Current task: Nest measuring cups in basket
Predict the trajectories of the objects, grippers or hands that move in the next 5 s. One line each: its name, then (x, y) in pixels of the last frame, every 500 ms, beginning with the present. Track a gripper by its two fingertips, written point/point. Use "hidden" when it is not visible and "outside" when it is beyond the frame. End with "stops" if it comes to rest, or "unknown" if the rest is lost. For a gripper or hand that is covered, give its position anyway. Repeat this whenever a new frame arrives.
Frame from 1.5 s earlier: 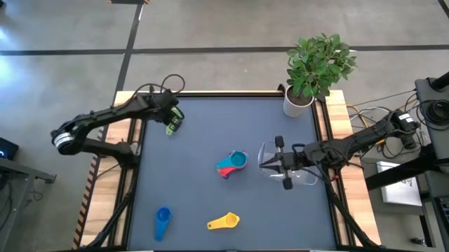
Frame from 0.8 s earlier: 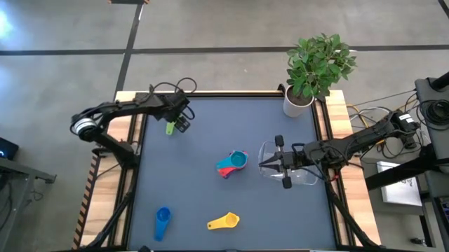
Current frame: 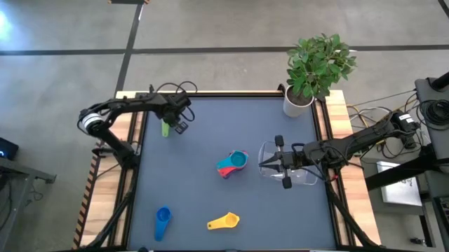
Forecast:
green measuring cup: (168, 120) (189, 134) (211, 148) (227, 159) (231, 162) (234, 163) stops
robot's left gripper: (173, 122)/(173, 122) (194, 135)/(194, 135) (220, 158)/(220, 158) (234, 163)/(234, 163) (236, 163)/(236, 166) (237, 158)/(237, 166) (247, 160)/(248, 166) (242, 156)/(243, 159) (243, 160)/(243, 162) (228, 167)/(228, 169) (177, 191)/(178, 193)

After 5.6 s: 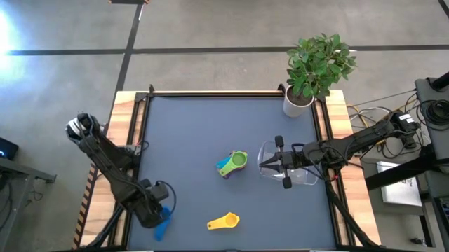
blue measuring cup: (162, 221) (162, 221) (168, 221) (175, 220) (191, 205) (210, 187) (229, 169) (234, 164) stops
robot's left gripper: (158, 204)/(160, 209) (156, 202)/(160, 210) (160, 208)/(160, 208) (173, 207)/(173, 207) (206, 192)/(206, 192) (226, 168)/(226, 168) (235, 158)/(235, 158) (239, 154)/(239, 154) (242, 155)/(242, 155) (237, 150)/(237, 156) (231, 176)/(231, 184)

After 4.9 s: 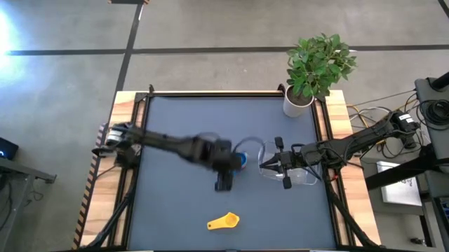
yellow measuring cup: (225, 221) (225, 221) (225, 221) (225, 221) (225, 219) (228, 203) (232, 173) (234, 162) stops
robot's left gripper: (233, 166)/(233, 174) (229, 210)/(228, 219) (219, 209)/(221, 220) (221, 215)/(223, 232) (215, 211)/(218, 225) (217, 205)/(218, 211) (222, 174)/(225, 179) (223, 161)/(227, 168) (223, 160)/(230, 171) (218, 152)/(222, 160) (215, 155)/(215, 155)
robot's right gripper: (259, 166)/(259, 166) (259, 166)/(259, 166) (259, 166)/(259, 166) (259, 166)/(259, 166) (259, 166)/(259, 166) (259, 166)/(259, 166) (259, 166)/(259, 166) (259, 166)/(259, 166) (259, 166)/(259, 166) (259, 162)/(259, 162) (245, 162)/(245, 162)

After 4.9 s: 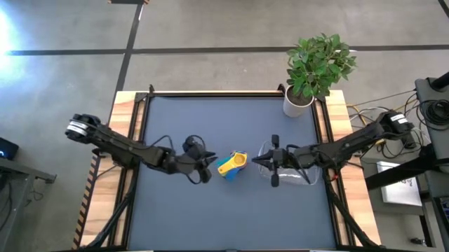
robot's left gripper: (216, 154)/(217, 157) (214, 154)/(214, 154) (219, 152)/(219, 152) (222, 157)/(222, 157) (229, 163)/(229, 163) (223, 158)/(223, 158) (223, 161)/(223, 161) (219, 160)/(219, 160) (223, 161)/(225, 167) (223, 152)/(229, 165) (225, 156)/(231, 170)
robot's right gripper: (252, 159)/(252, 159) (233, 173)/(233, 173) (235, 182)/(235, 182) (232, 177)/(232, 177) (228, 171)/(228, 171) (232, 178)/(232, 178) (246, 184)/(246, 184) (264, 171)/(264, 171) stops

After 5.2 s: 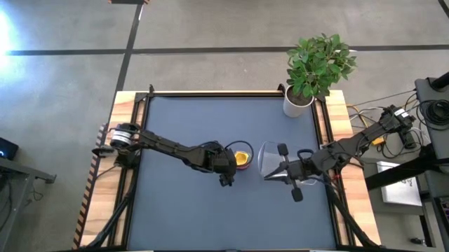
green measuring cup: (237, 162) (237, 160) (240, 157) (244, 154) (247, 150) (260, 151) (270, 157) (281, 159) (286, 160) stops
blue measuring cup: (237, 162) (237, 160) (240, 157) (243, 153) (246, 150) (259, 150) (268, 156) (280, 158) (285, 160) stops
yellow measuring cup: (236, 161) (236, 160) (239, 156) (241, 152) (244, 148) (256, 150) (266, 156) (278, 157) (283, 158) stops
teal measuring cup: (238, 162) (238, 162) (241, 158) (244, 155) (248, 152) (261, 152) (271, 158) (282, 161) (286, 162) stops
red measuring cup: (239, 163) (239, 162) (242, 159) (246, 156) (249, 153) (262, 154) (272, 160) (283, 162) (287, 163) stops
purple measuring cup: (239, 165) (239, 164) (242, 161) (246, 158) (250, 155) (263, 155) (273, 161) (283, 163) (287, 164) stops
robot's left gripper: (225, 156)/(231, 169) (223, 157)/(229, 169) (226, 161)/(228, 166) (229, 157)/(231, 162) (234, 150)/(235, 155) (247, 149)/(248, 155) (256, 153)/(256, 159) (265, 153)/(265, 159) (279, 156)/(279, 162) stops
robot's right gripper: (265, 178)/(265, 178) (267, 178)/(267, 178) (272, 174)/(272, 174) (278, 172)/(278, 172) (284, 172)/(284, 172) (293, 164)/(293, 164) (297, 160)/(297, 160) (297, 160)/(297, 160) (295, 163)/(295, 163) stops

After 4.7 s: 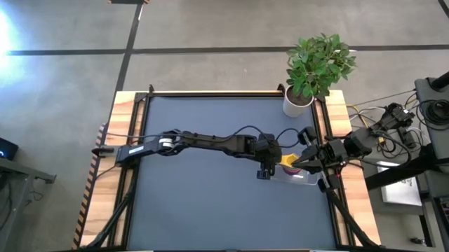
robot's left gripper: (277, 157)/(276, 162) (274, 158)/(273, 164) (274, 157)/(274, 164) (266, 153)/(266, 162) (237, 145)/(237, 152) (191, 144)/(190, 148) (174, 145)/(174, 147) (170, 147)/(170, 149) (176, 155)/(176, 157) stops
robot's right gripper: (294, 163)/(294, 163) (294, 163)/(294, 163) (294, 164)/(294, 164) (293, 164)/(293, 164) (292, 166)/(292, 166) (304, 149)/(304, 149) (311, 142)/(311, 142) (301, 151)/(301, 151) (291, 161)/(291, 161) stops

